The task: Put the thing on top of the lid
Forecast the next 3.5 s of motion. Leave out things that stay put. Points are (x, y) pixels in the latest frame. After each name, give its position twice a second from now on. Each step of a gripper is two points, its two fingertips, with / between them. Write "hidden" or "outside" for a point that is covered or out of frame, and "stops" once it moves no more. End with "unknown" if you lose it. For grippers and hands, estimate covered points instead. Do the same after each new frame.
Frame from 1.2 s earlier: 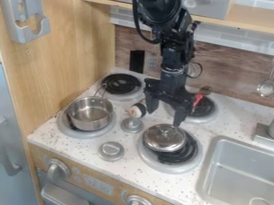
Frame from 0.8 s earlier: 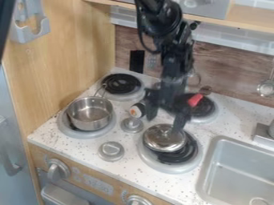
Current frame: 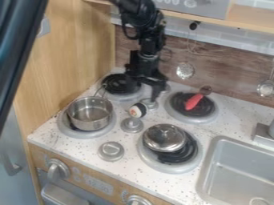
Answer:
toy sushi roll: (138, 110) (137, 110) (135, 110) (136, 95) (151, 102) (162, 114) (164, 116) (164, 117)
black robot gripper: (130, 92)/(152, 102) (125, 101)/(146, 110) (125, 114)/(143, 118) (128, 99)/(144, 103) (143, 106)/(160, 110) (153, 117)/(170, 122) (152, 110)/(175, 116) (149, 100)/(179, 108)

